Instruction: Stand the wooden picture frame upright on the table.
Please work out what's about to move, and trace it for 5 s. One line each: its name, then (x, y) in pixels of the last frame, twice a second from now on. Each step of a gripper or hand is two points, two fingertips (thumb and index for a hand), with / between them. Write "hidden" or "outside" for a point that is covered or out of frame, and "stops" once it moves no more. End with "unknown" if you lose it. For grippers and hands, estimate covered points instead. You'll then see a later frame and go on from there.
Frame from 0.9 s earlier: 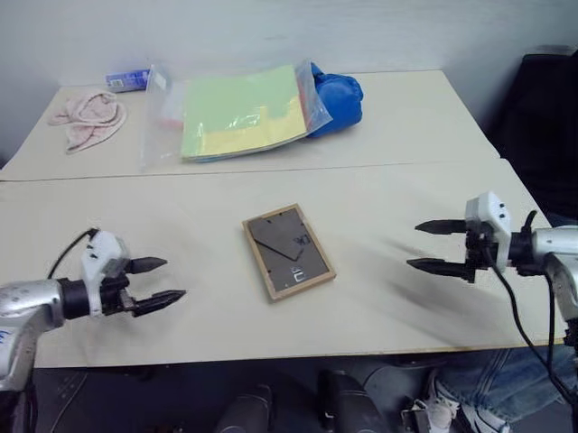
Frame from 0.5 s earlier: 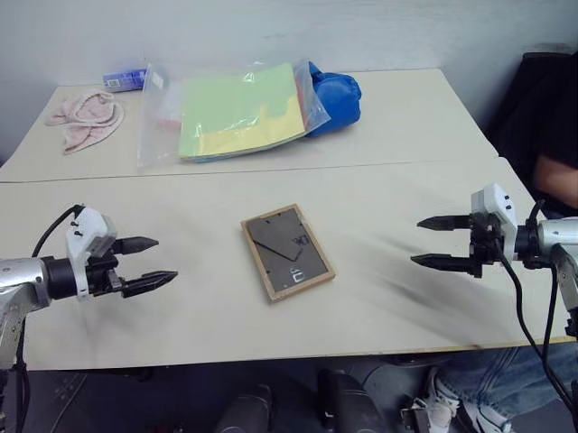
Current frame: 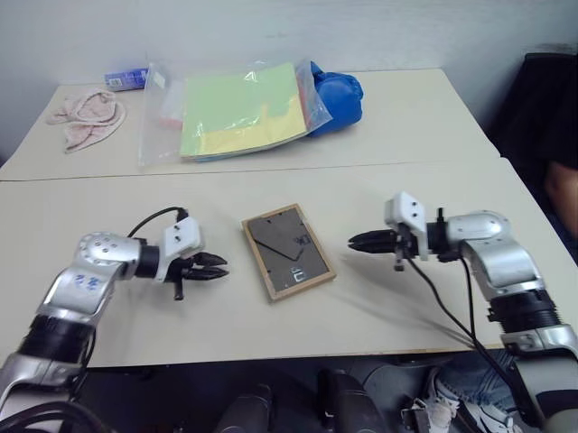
wooden picture frame: (289, 252) (286, 254) (290, 254) (290, 248) (279, 236) (284, 224) (285, 221) (285, 218) (285, 216) (290, 208) (296, 213)
left gripper: (228, 262)/(229, 272) (249, 241)/(250, 247) (249, 257)/(251, 258) (277, 271)/(282, 270) (277, 267)/(281, 264) (279, 262)/(284, 259) (279, 262)/(284, 258) (279, 260)/(284, 257) (278, 258)/(284, 255) (282, 254)/(288, 251) (237, 237)/(240, 244)
right gripper: (349, 240)/(348, 245) (328, 264)/(327, 267) (324, 277)/(324, 280) (313, 276)/(313, 279) (336, 251)/(334, 264) (306, 209)/(298, 236) (305, 192)/(295, 222) (290, 199)/(281, 233) (344, 185)/(335, 229) (316, 174)/(311, 178) (311, 182)/(308, 176)
human hand on the left: outside outside outside outside outside outside outside outside outside (576, 244)/(576, 258) (575, 233)/(576, 244)

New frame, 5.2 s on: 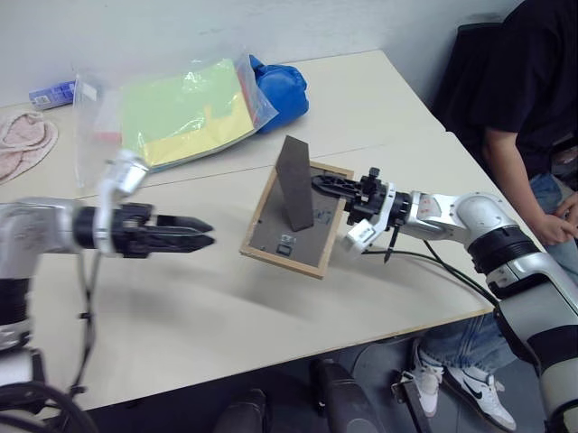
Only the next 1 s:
left gripper: (214, 228)/(216, 241) (198, 213)/(205, 243) (201, 205)/(220, 241)
right gripper: (313, 187)/(311, 180) (304, 209)/(298, 214) (293, 237)/(283, 255)
human hand on the left: (574, 227)/(576, 237) (575, 236)/(576, 247) (576, 249)/(576, 263)

